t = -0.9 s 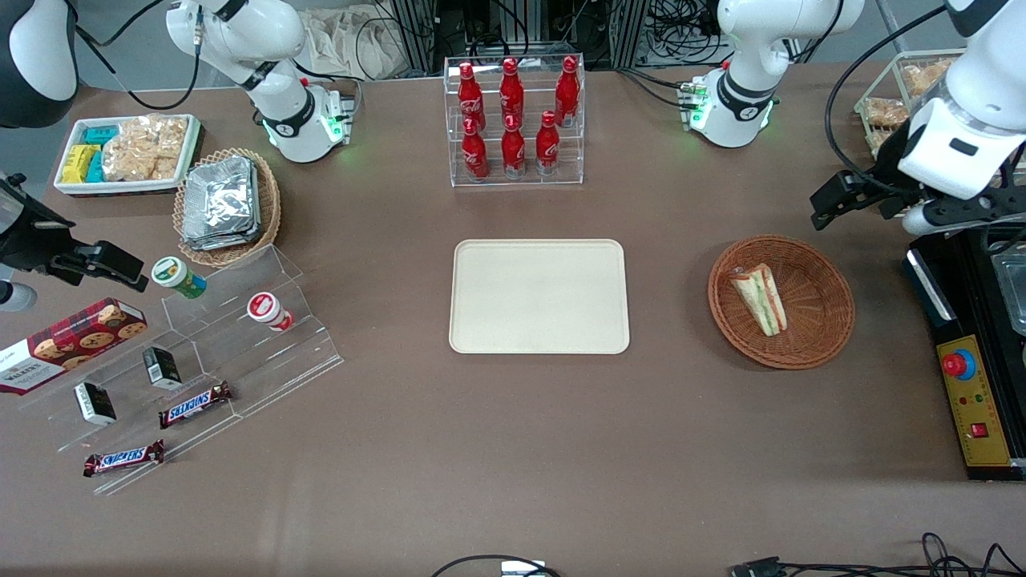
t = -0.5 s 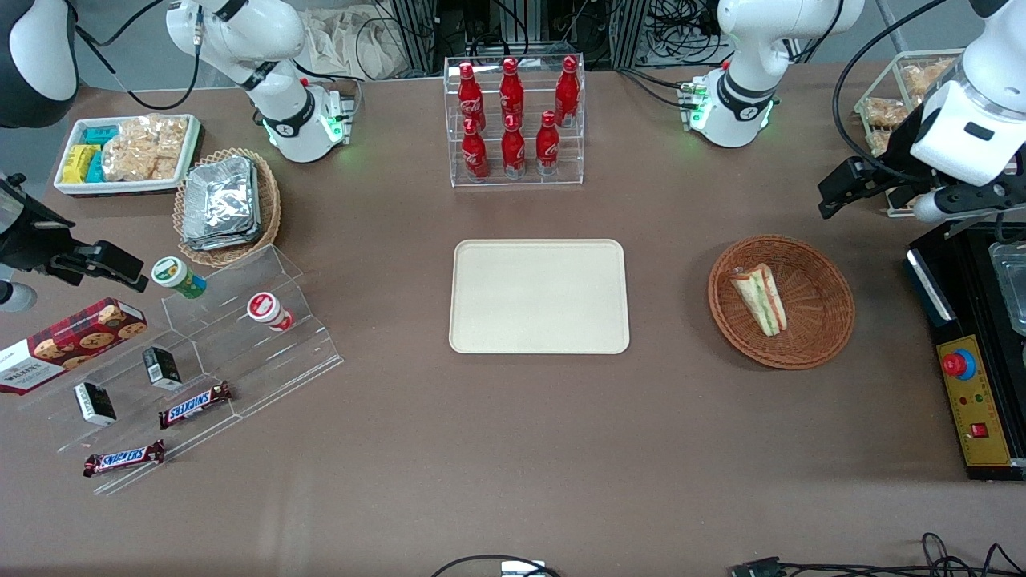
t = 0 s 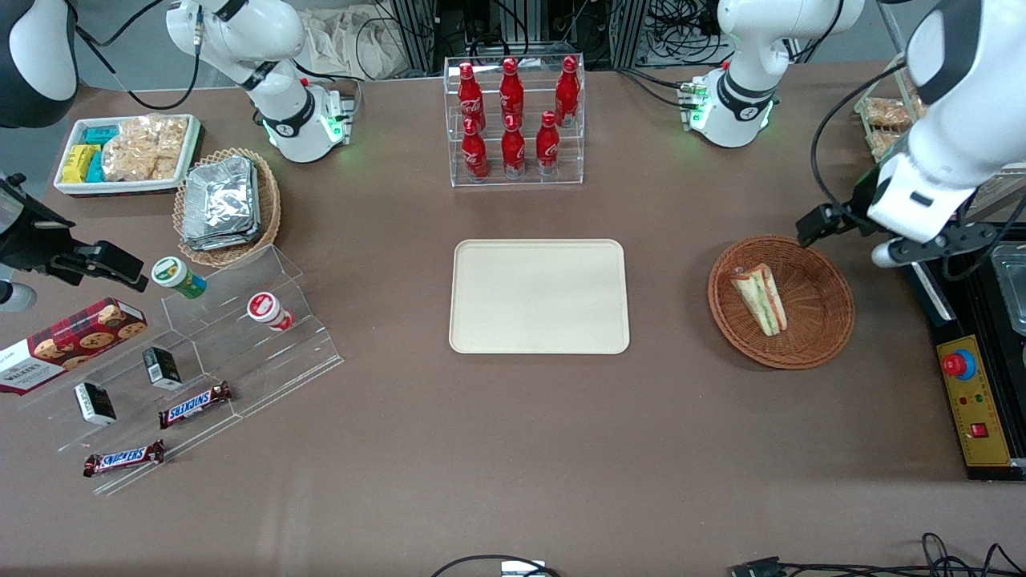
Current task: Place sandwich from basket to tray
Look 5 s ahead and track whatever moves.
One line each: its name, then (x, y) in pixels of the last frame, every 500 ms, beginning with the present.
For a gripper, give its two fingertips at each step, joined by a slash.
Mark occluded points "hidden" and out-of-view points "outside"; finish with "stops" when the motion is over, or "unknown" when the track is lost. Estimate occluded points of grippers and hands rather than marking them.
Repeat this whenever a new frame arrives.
wrapped triangular sandwich: (761, 298) (761, 298) (761, 298) (761, 298) (763, 297) (784, 282) (832, 238) (741, 216) (663, 224) (617, 260) (604, 293)
gripper: (803, 243)/(858, 232) (770, 281)/(813, 268) (750, 291)/(789, 279) (745, 293)/(782, 281) (754, 292)/(768, 287) (771, 282)/(778, 279) (839, 220)/(849, 218) (782, 197)/(793, 198) (636, 181)/(647, 181) (604, 236)/(613, 237) (599, 278)/(607, 279)

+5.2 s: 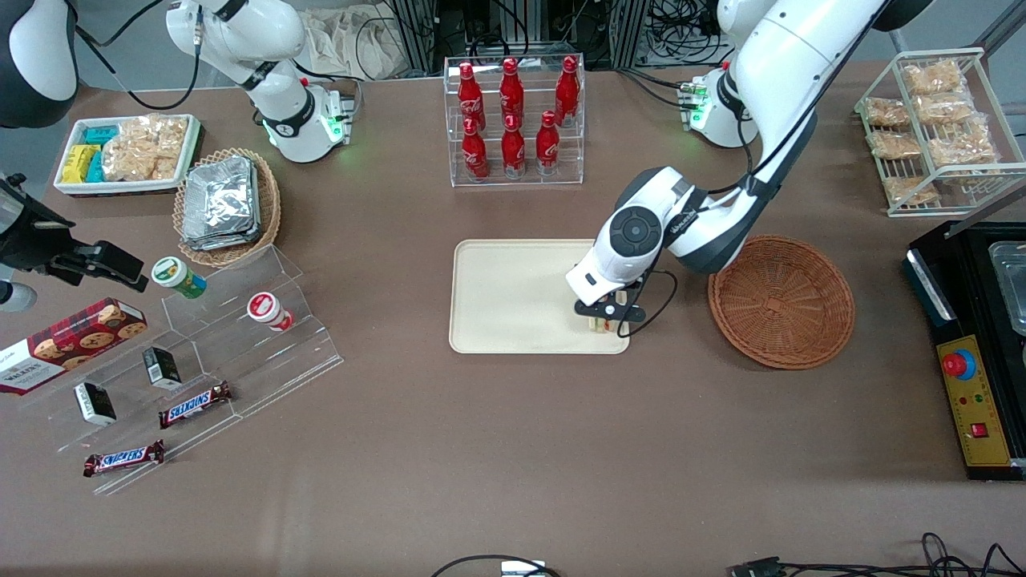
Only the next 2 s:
gripper: (600, 285)/(607, 286) (601, 289)/(614, 290) (601, 281)/(646, 282) (666, 241)/(725, 235) (818, 238)/(878, 225)

